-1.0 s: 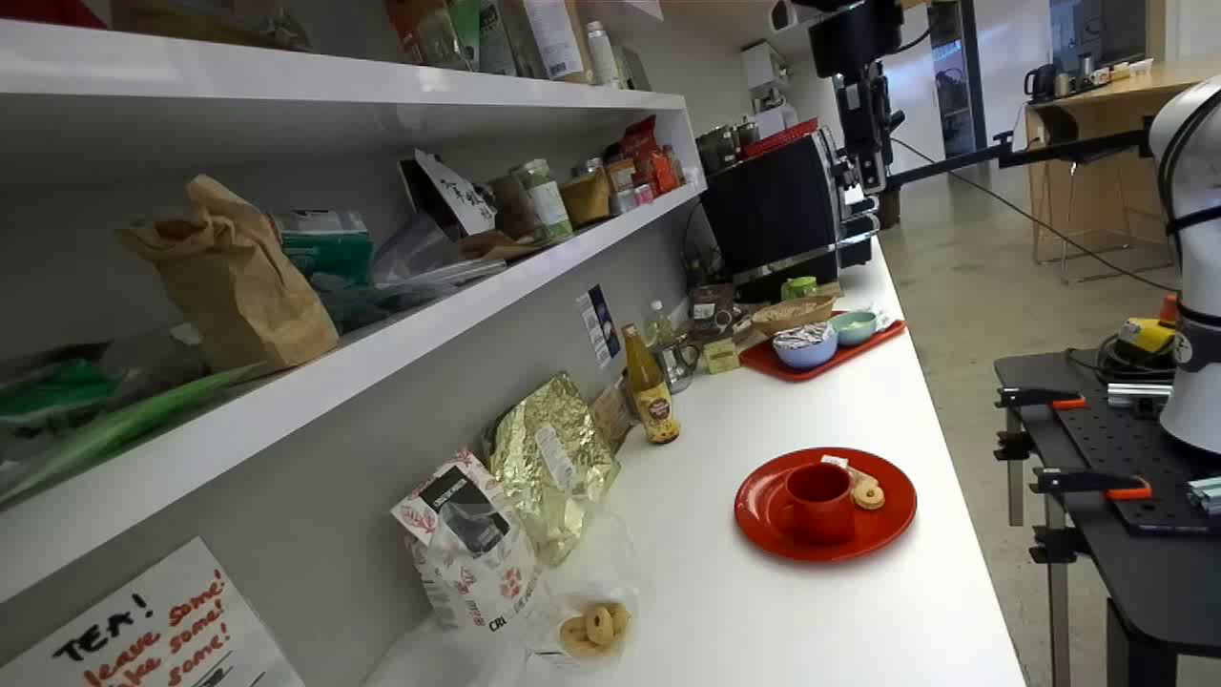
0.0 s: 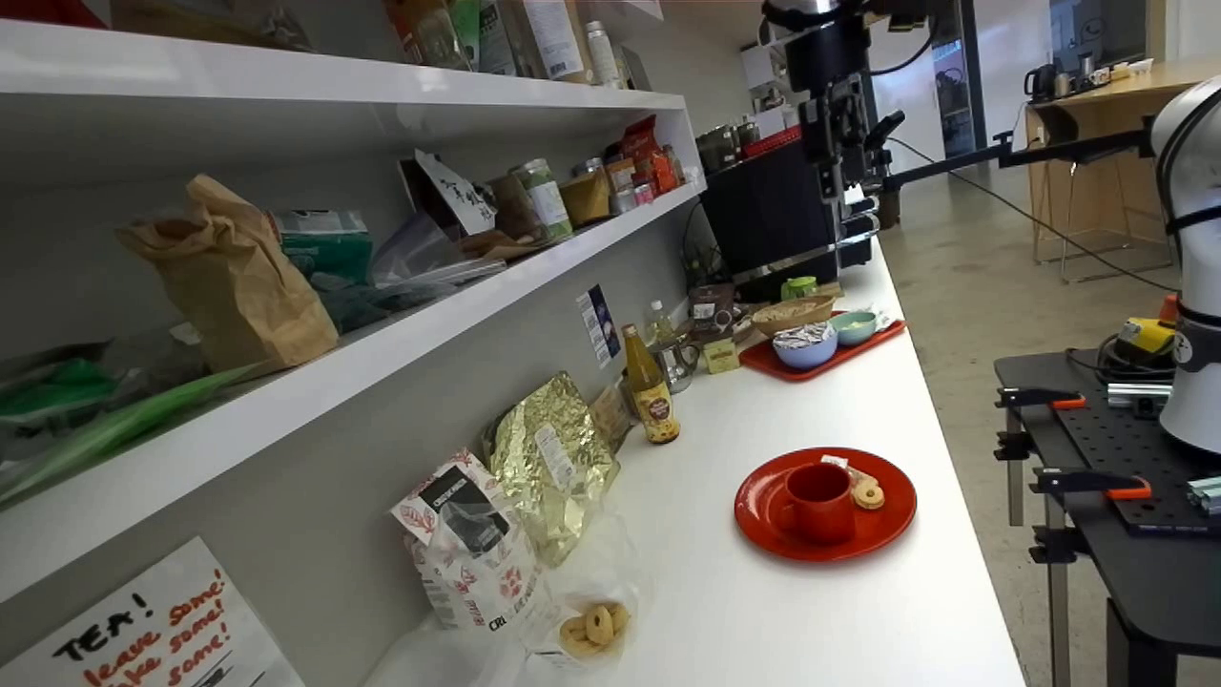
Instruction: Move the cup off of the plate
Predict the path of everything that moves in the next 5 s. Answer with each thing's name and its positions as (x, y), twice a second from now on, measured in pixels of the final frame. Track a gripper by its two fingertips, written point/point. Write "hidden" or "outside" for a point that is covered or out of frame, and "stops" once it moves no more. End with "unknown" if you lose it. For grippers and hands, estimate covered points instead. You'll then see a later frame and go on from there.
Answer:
gripper: (853, 180)/(832, 202) (843, 254)/(805, 277) (869, 312)/(832, 342) (901, 371)/(867, 412) (897, 399)/(859, 440) (875, 402)/(833, 437) (870, 430)/(830, 469) (868, 448)/(830, 488) (865, 454)/(828, 492) (863, 475)/(848, 491) (850, 478)/(846, 482)

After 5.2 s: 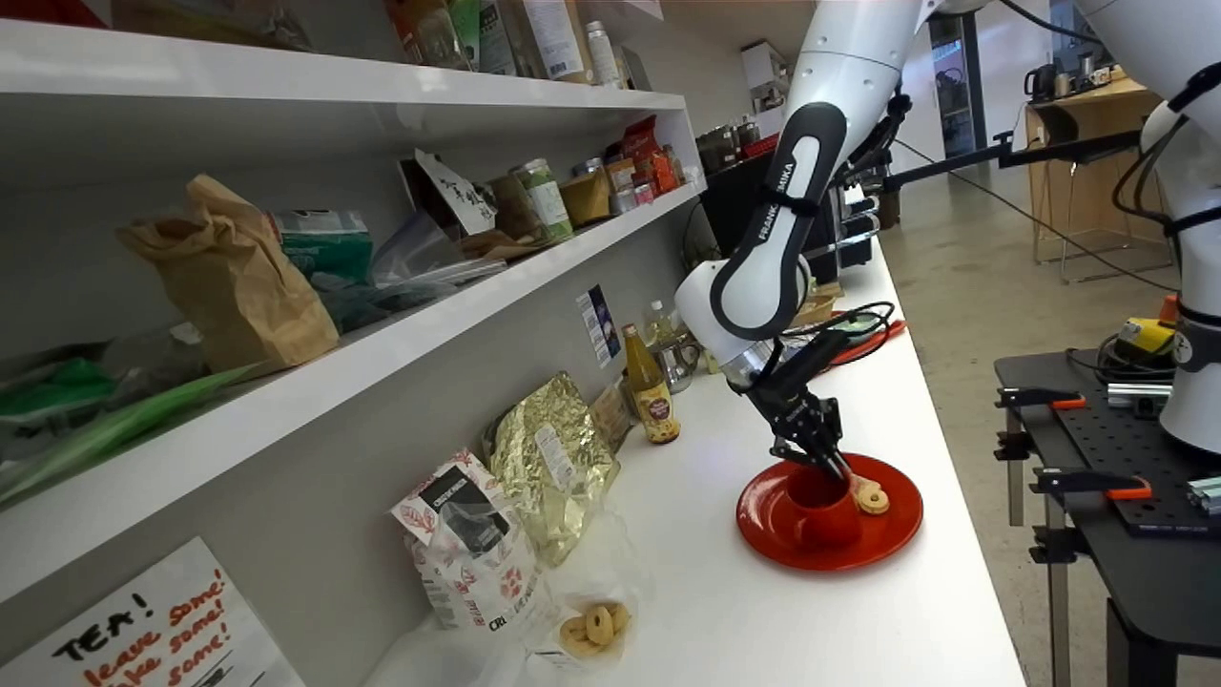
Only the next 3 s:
red mug: (820, 508) (794, 484) (771, 493) (766, 538) (780, 593) (776, 634) (781, 647)
gripper: (845, 474)/(841, 478) (813, 449)/(810, 452) (794, 457)/(790, 459) (789, 493)/(786, 496) (805, 551)/(800, 555) (804, 600)/(800, 603) (827, 605)/(809, 620)

